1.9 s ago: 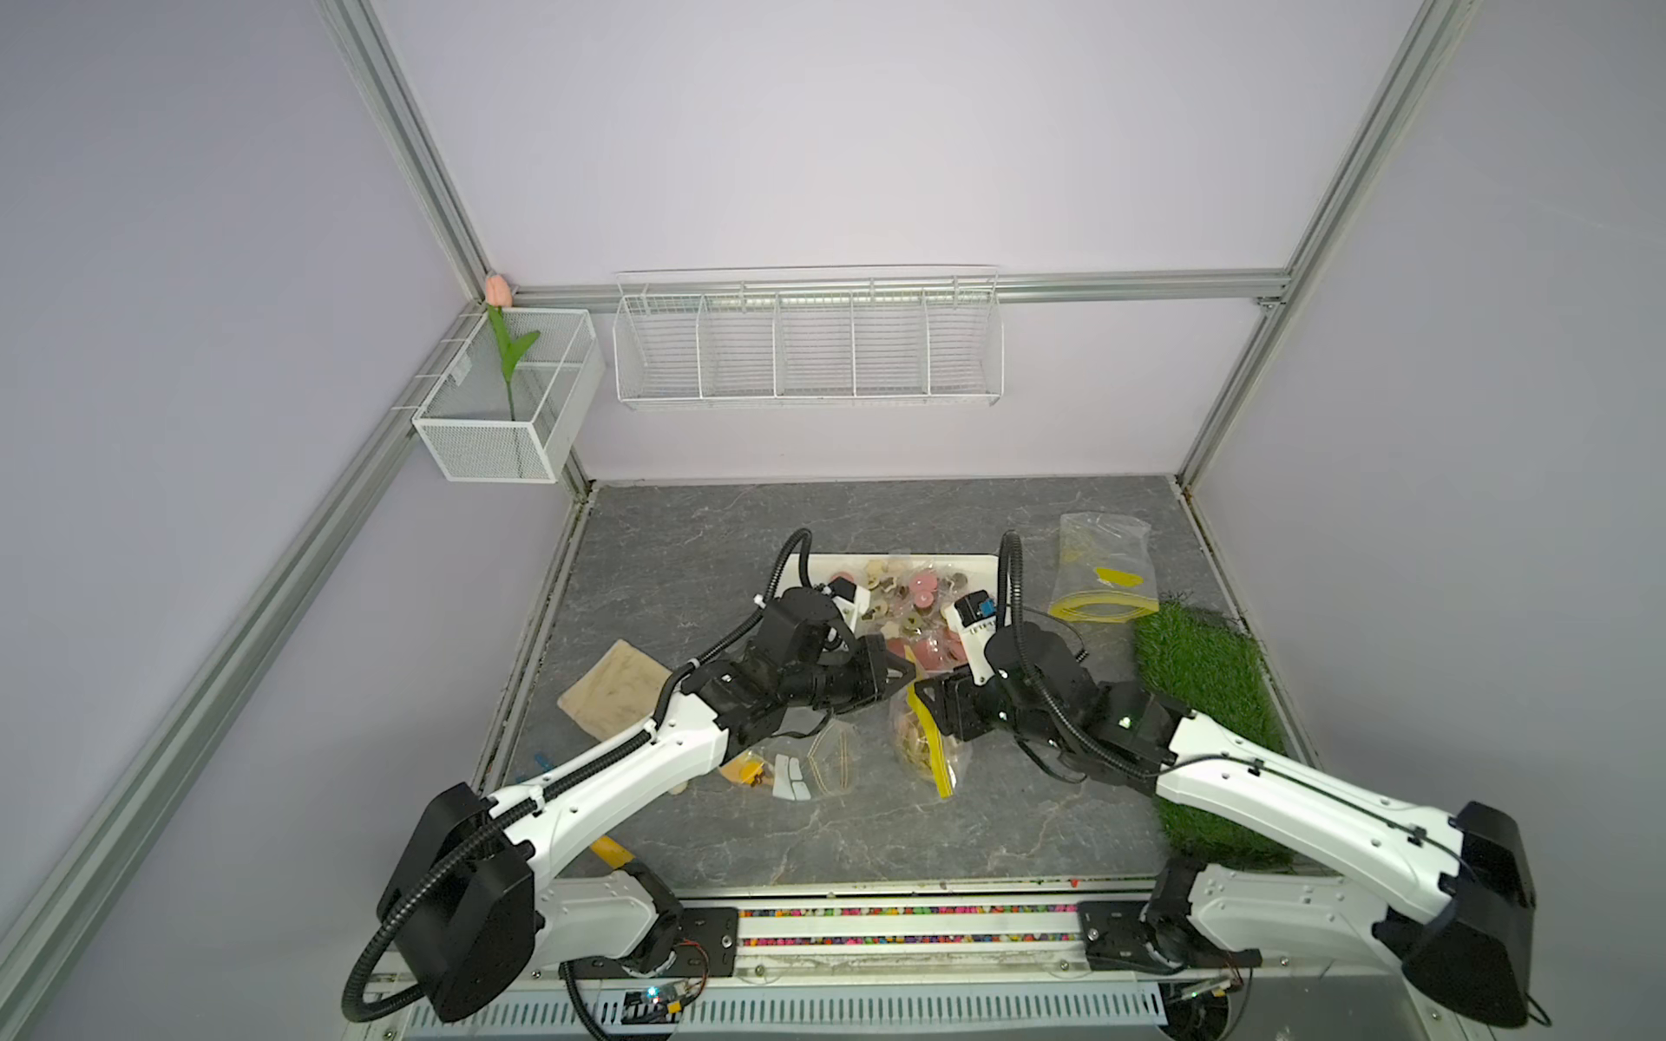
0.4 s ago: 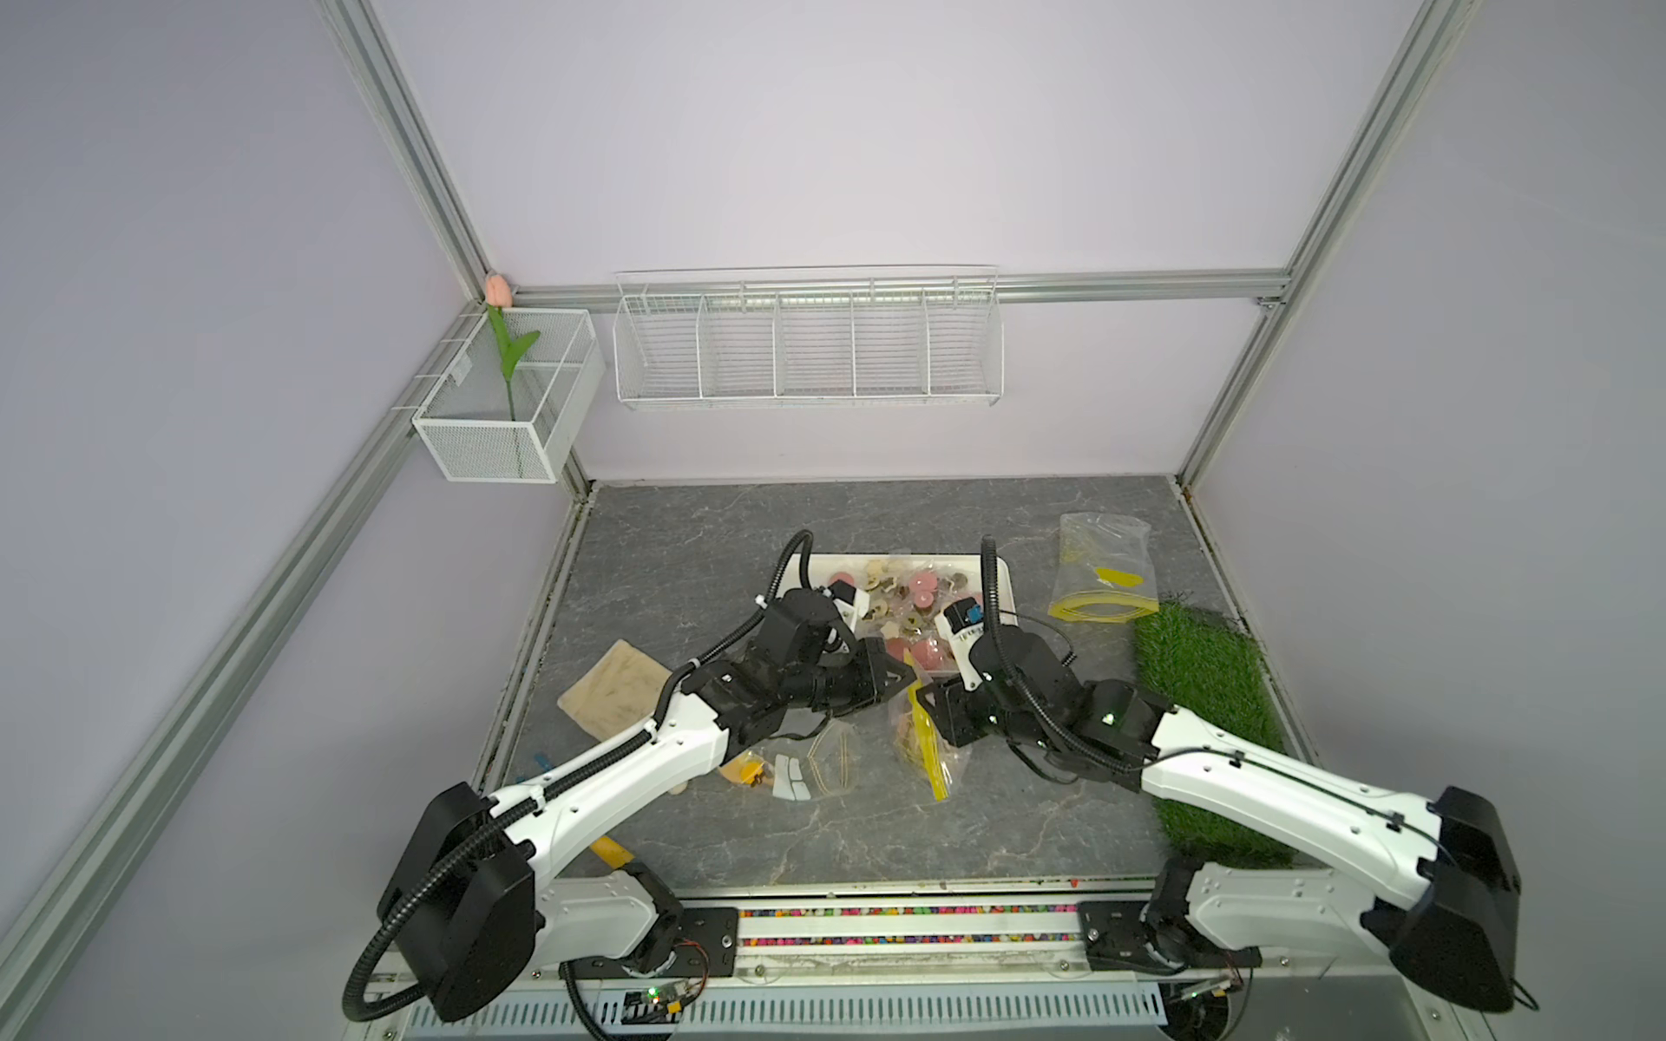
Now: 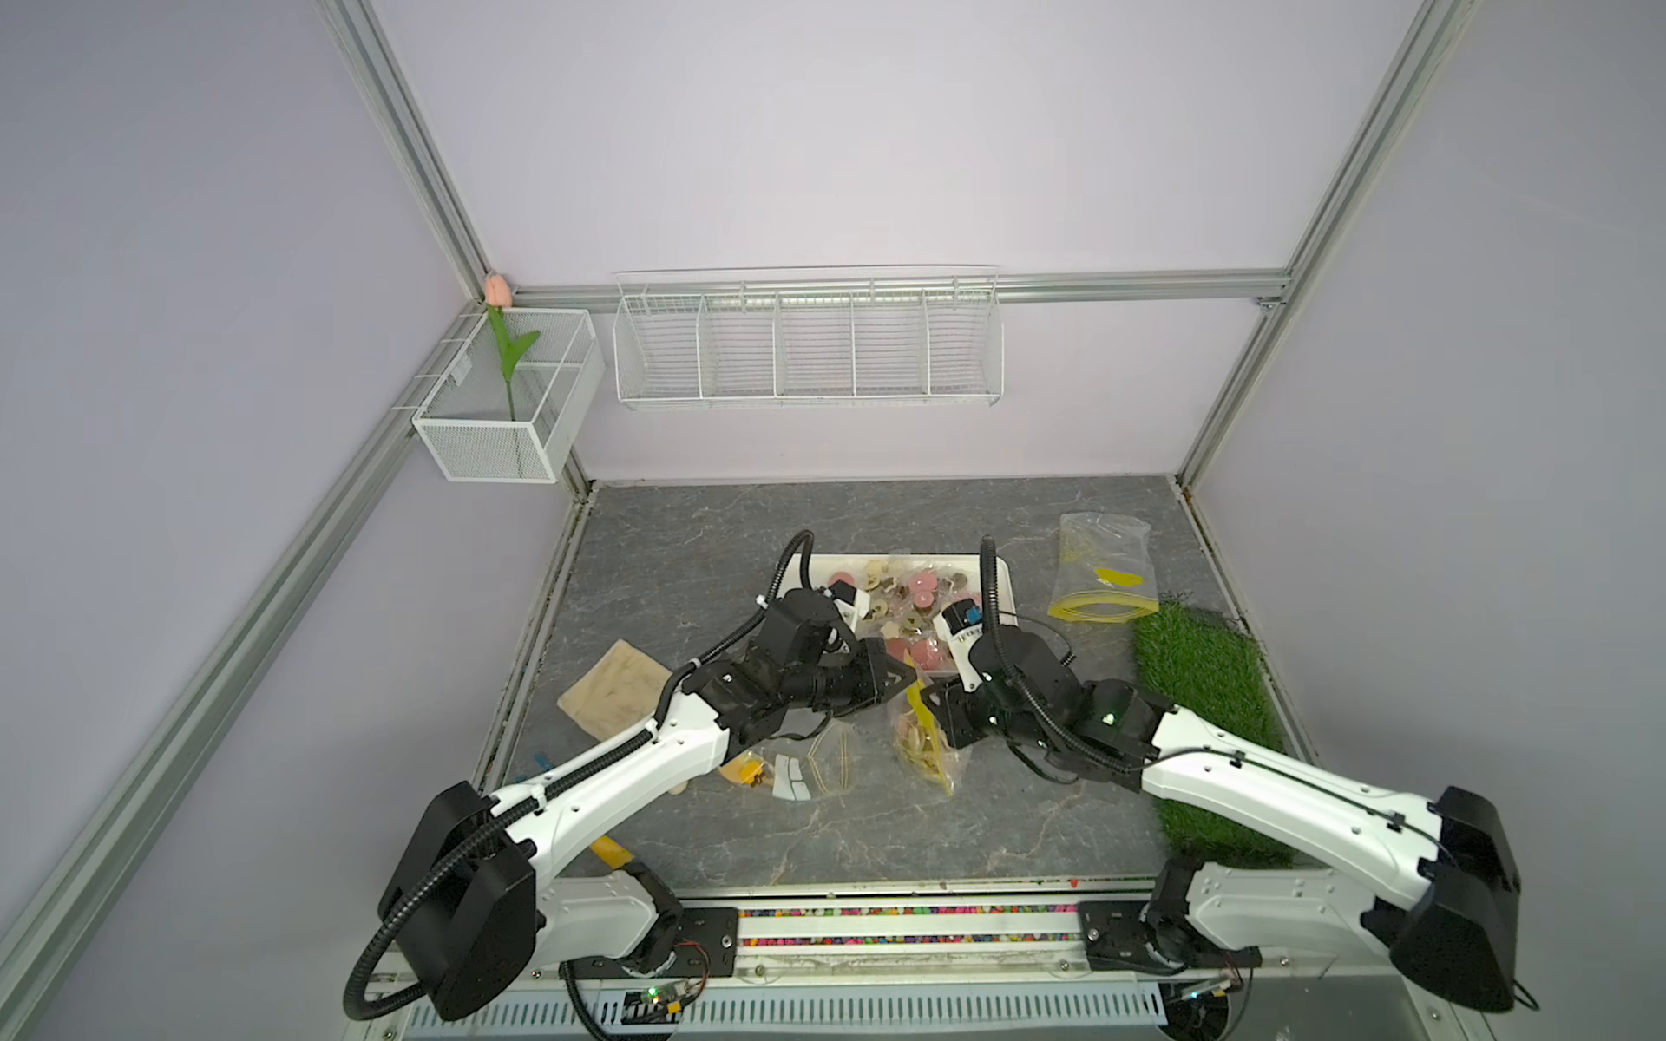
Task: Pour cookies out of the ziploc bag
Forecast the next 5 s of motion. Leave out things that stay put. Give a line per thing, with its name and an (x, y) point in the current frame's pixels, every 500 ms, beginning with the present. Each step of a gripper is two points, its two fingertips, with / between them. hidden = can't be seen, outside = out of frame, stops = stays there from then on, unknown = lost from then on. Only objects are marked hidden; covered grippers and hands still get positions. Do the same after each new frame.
robot's left gripper: (913, 677)/(914, 676) (913, 677)/(914, 676) (913, 678)/(915, 677) (915, 680)/(917, 679) (916, 679)/(920, 677) (890, 698)/(912, 699) stops

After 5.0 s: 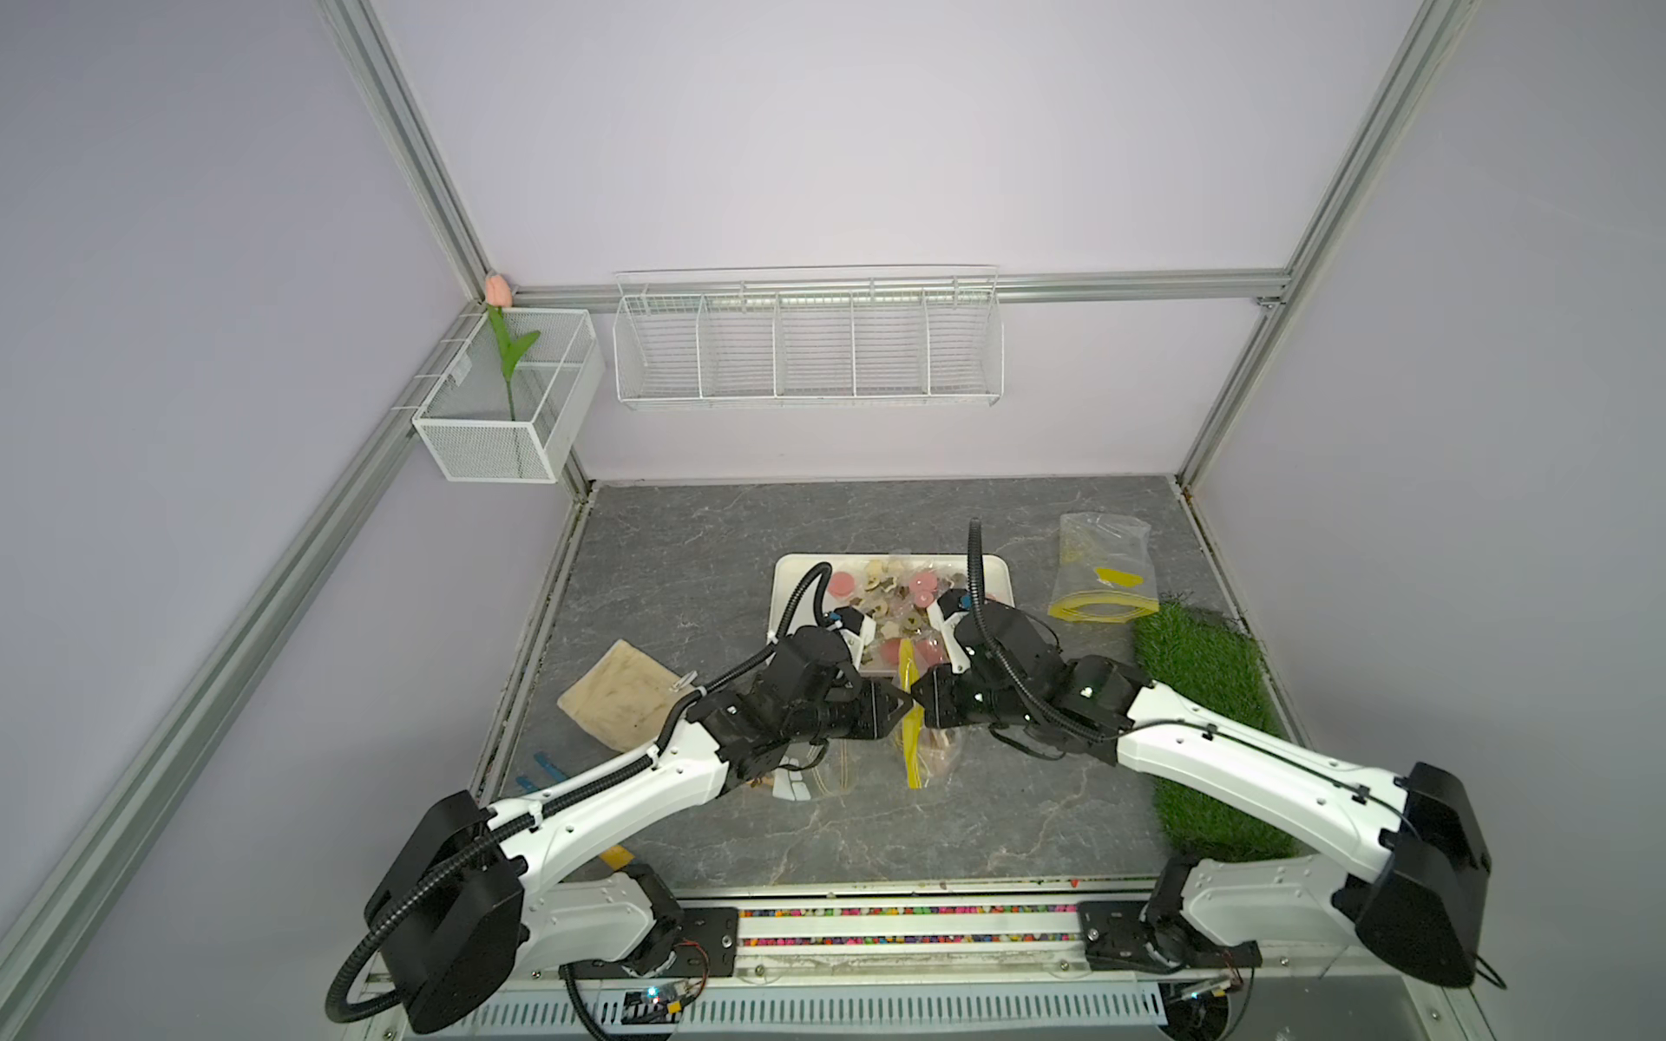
robot's left gripper: (897, 702)/(911, 702) (901, 699)/(913, 698) (907, 699)/(912, 698) (907, 698)/(909, 698) (895, 698)/(897, 698) (871, 676)/(873, 676) (878, 679)/(880, 679) stops
robot's right gripper: (912, 691)/(914, 691) (912, 689)/(914, 688) (913, 689)/(915, 688) (914, 689)/(916, 689) (927, 688)/(929, 688) (958, 684)/(961, 684) (975, 681)/(977, 681) (975, 687)/(1005, 681) (950, 703)/(1000, 697) (914, 716)/(962, 716) (908, 706)/(952, 707)

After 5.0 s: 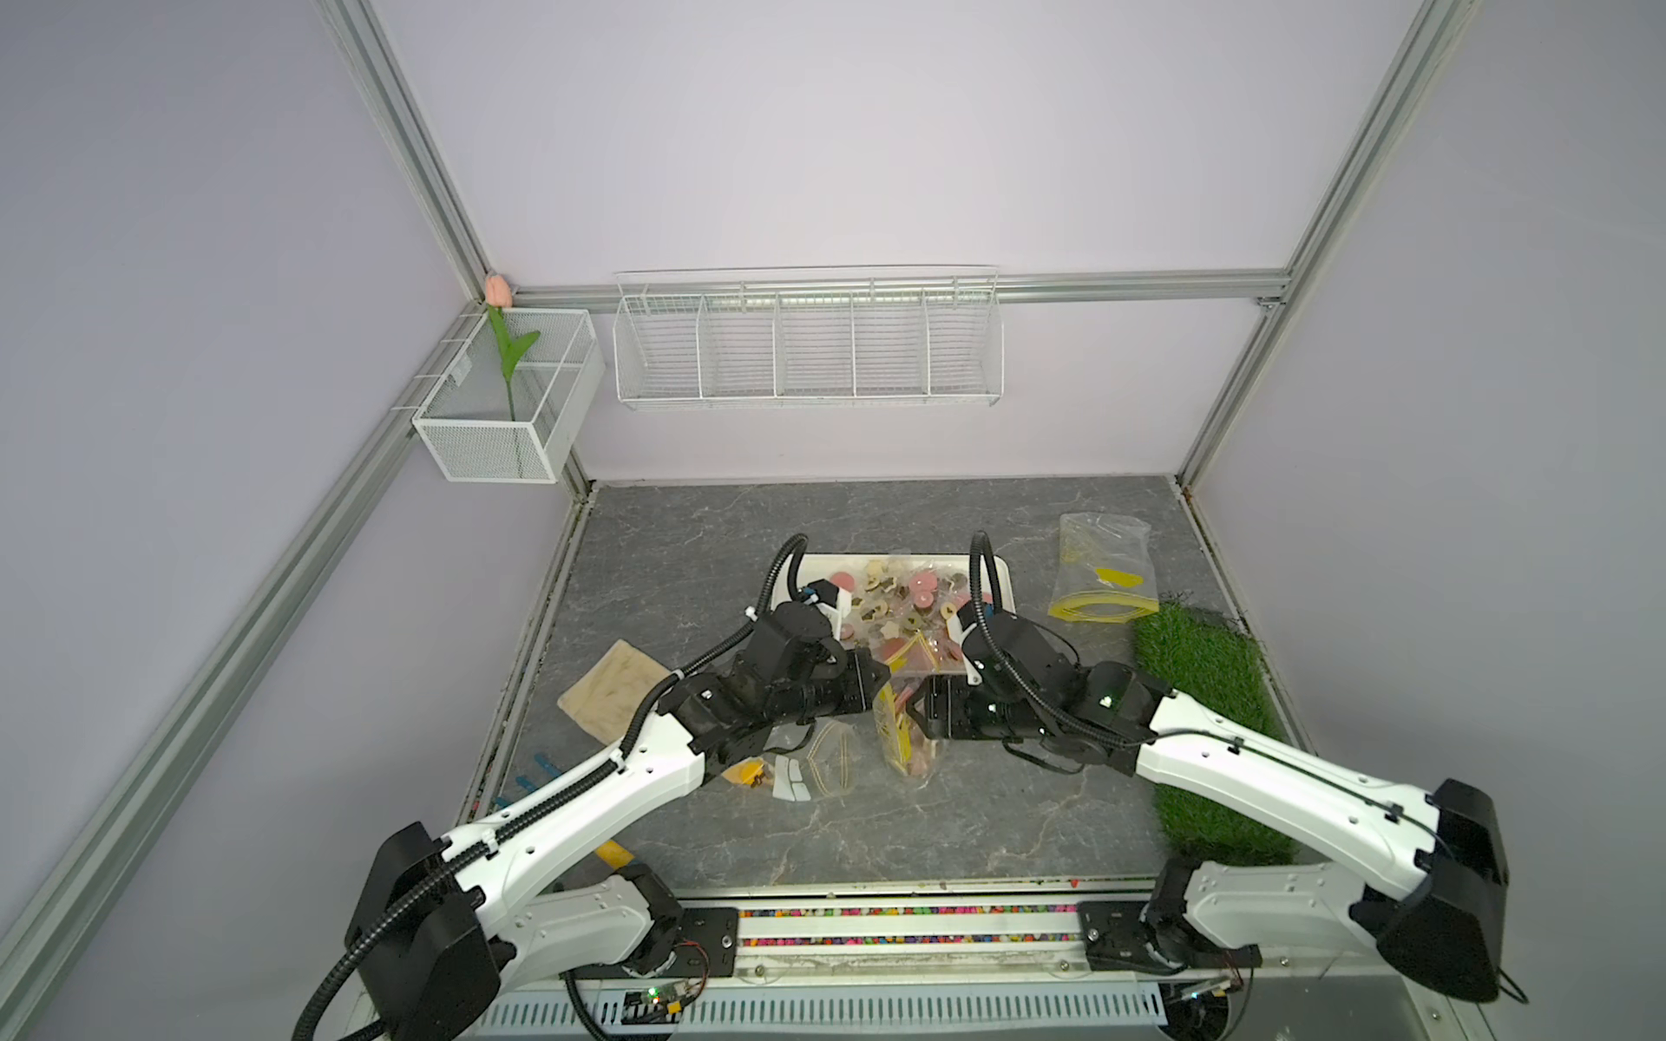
robot's left gripper: (885, 673)/(888, 672) (885, 672)/(888, 672) (883, 674)/(885, 674) (878, 667)/(880, 666) (885, 669)/(888, 669) (895, 668)/(897, 668) (908, 667)/(910, 666) stops
robot's right gripper: (908, 705)/(951, 706) (903, 696)/(946, 697) (914, 707)/(921, 707) (947, 703)/(949, 703) (964, 701)/(966, 701) (940, 717)/(979, 696) (910, 754)/(941, 710) (886, 748)/(919, 708) (899, 760)/(931, 721) (892, 753)/(918, 716) (894, 738)/(899, 731)

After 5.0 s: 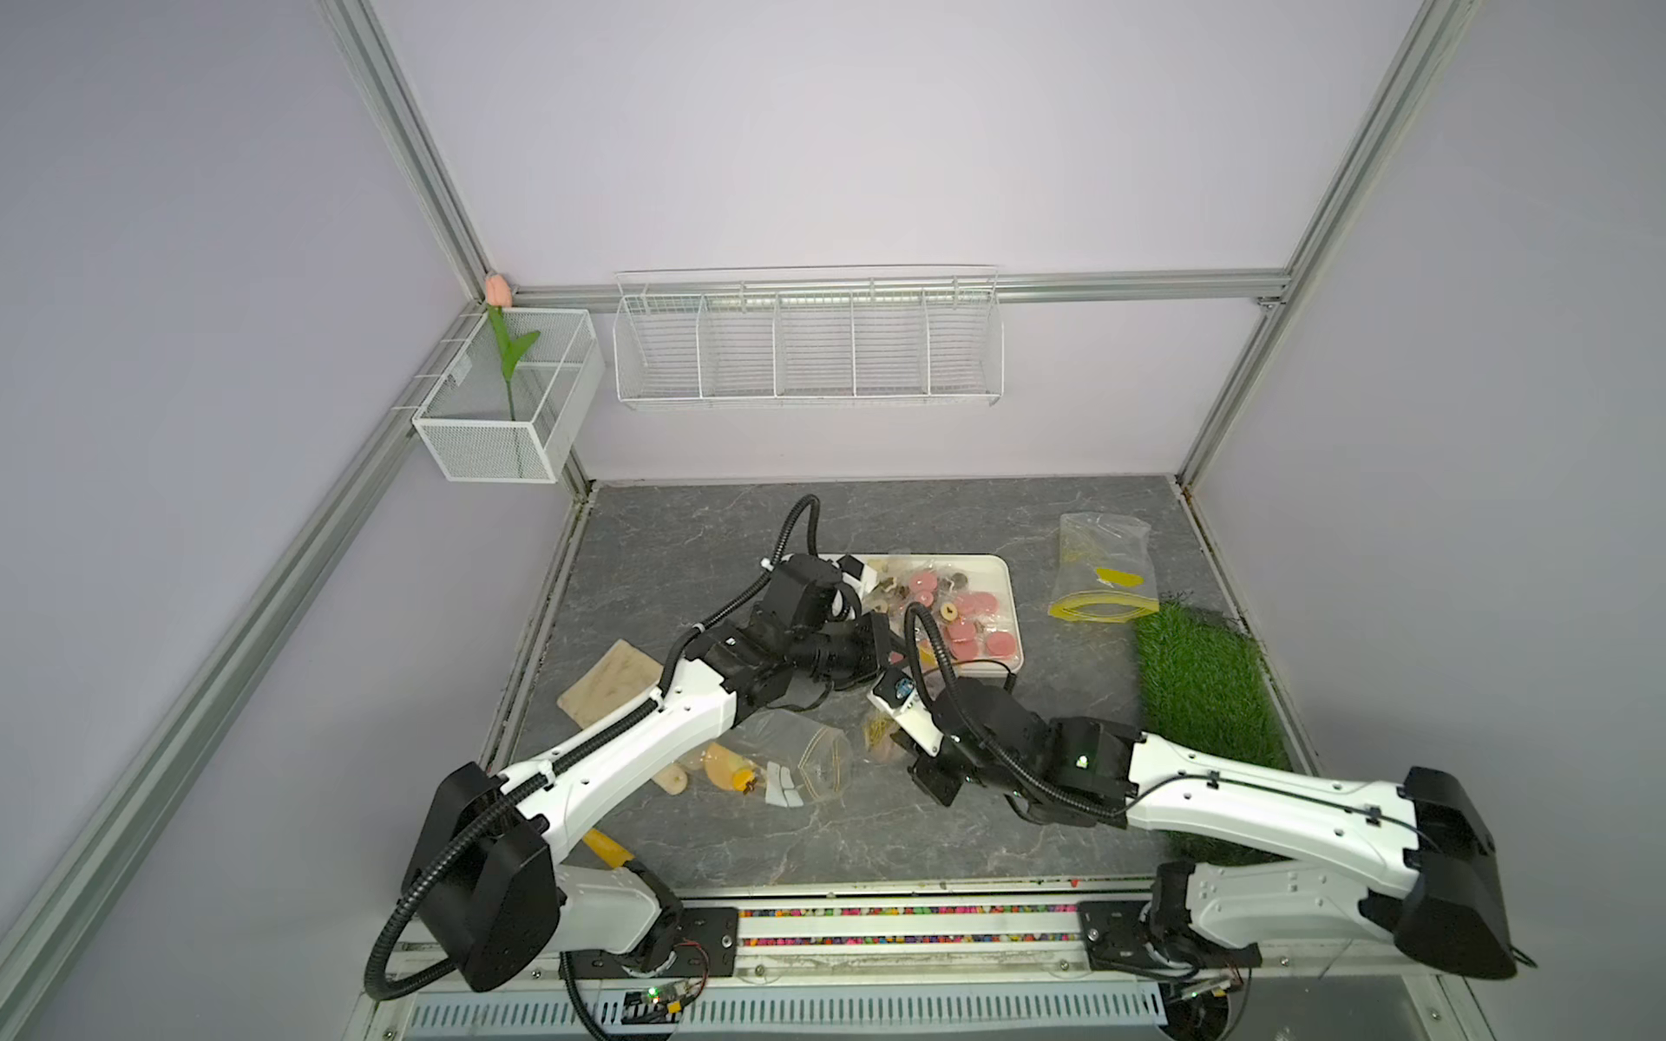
ziploc bag of cookies: (901, 708) (911, 700) (968, 718) (990, 736) (997, 744) (997, 744) (997, 744) (999, 743) (988, 723) (923, 665) (855, 633)
robot's left gripper: (915, 657)/(918, 655) (873, 643)/(901, 629) (853, 673)/(880, 658) (866, 695)/(890, 679) (902, 706)/(922, 692) (911, 707)/(924, 693) (918, 714)/(927, 701) (927, 713)/(931, 707) (929, 688)/(930, 686) (872, 614)/(873, 613) (781, 574)/(782, 573)
robot's right gripper: (894, 736)/(897, 731) (904, 701)/(906, 700) (979, 676)/(981, 675) (1014, 704)/(1016, 703) (1019, 716)/(1021, 715) (1020, 716)/(1022, 716) (1019, 716)/(1021, 716) (1020, 716)/(1022, 715) (1010, 692)/(1011, 692) (933, 633)/(935, 633) (853, 598)/(854, 598)

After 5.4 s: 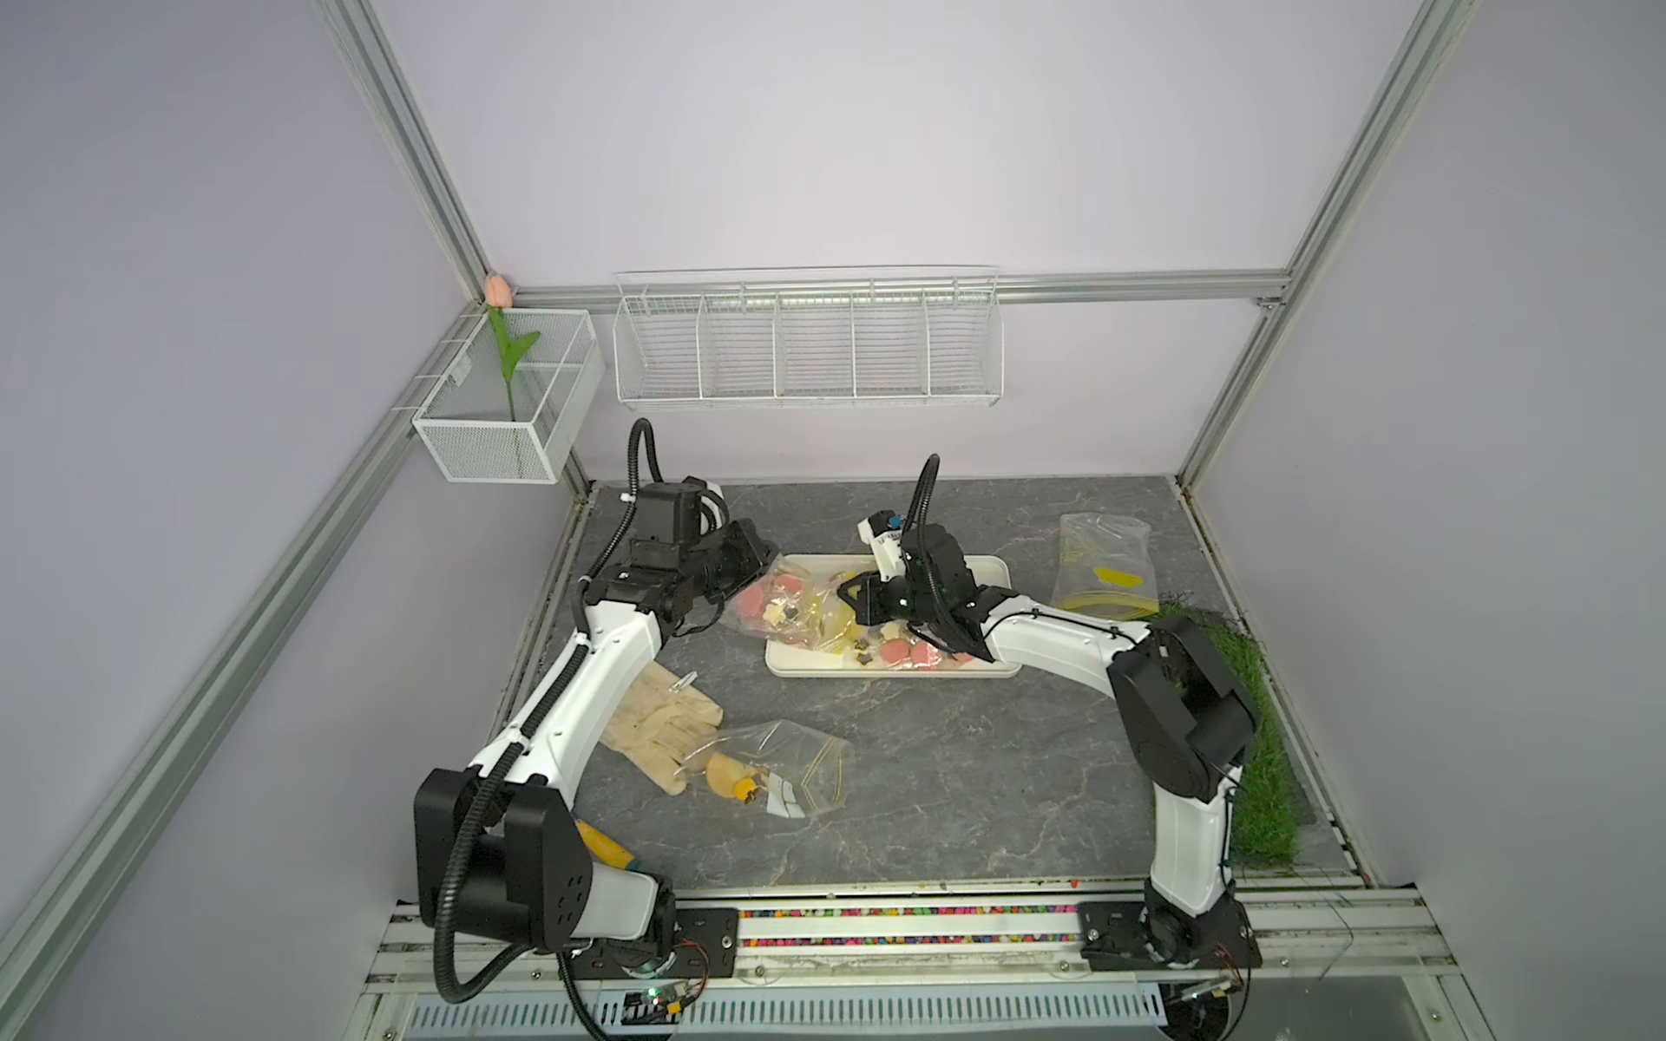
robot's left gripper: (775, 550)/(777, 549) (777, 532)/(779, 531) (815, 533)/(816, 531) (786, 522)/(788, 521) (762, 529)/(764, 528) (774, 546)/(776, 545) (782, 539)/(784, 538) (783, 539)/(785, 538) (771, 544)/(773, 543) (774, 542)/(776, 540) (787, 543)/(788, 542)

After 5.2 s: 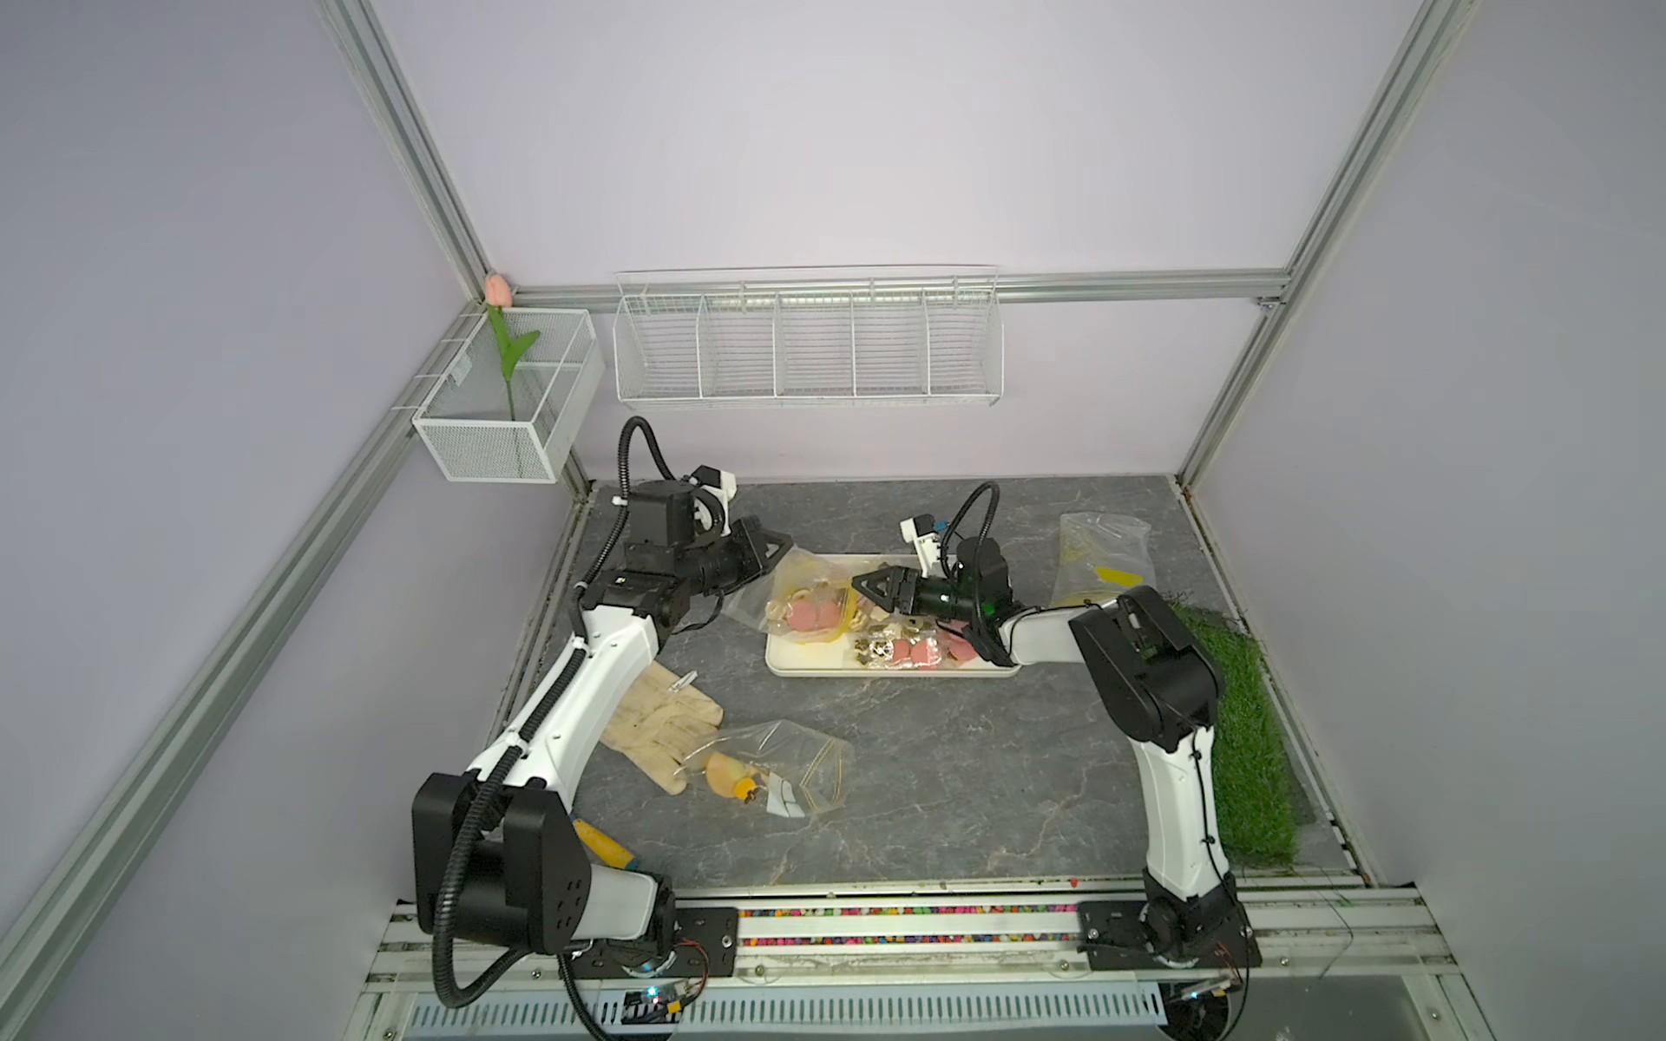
robot's left gripper: (789, 543)/(791, 542) (792, 543)/(793, 542) (792, 541)/(794, 540) (793, 544)/(794, 543) (803, 557)/(804, 556) (813, 560)/(814, 560) (817, 559)/(819, 558) stops
robot's right gripper: (853, 581)/(867, 583) (851, 583)/(867, 584) (842, 598)/(866, 588) (844, 613)/(869, 586) (832, 597)/(851, 563) (829, 607)/(845, 574) (822, 610)/(835, 580) (820, 597)/(827, 578) (823, 591)/(826, 585) (832, 590)/(833, 589) (847, 583)/(848, 581)

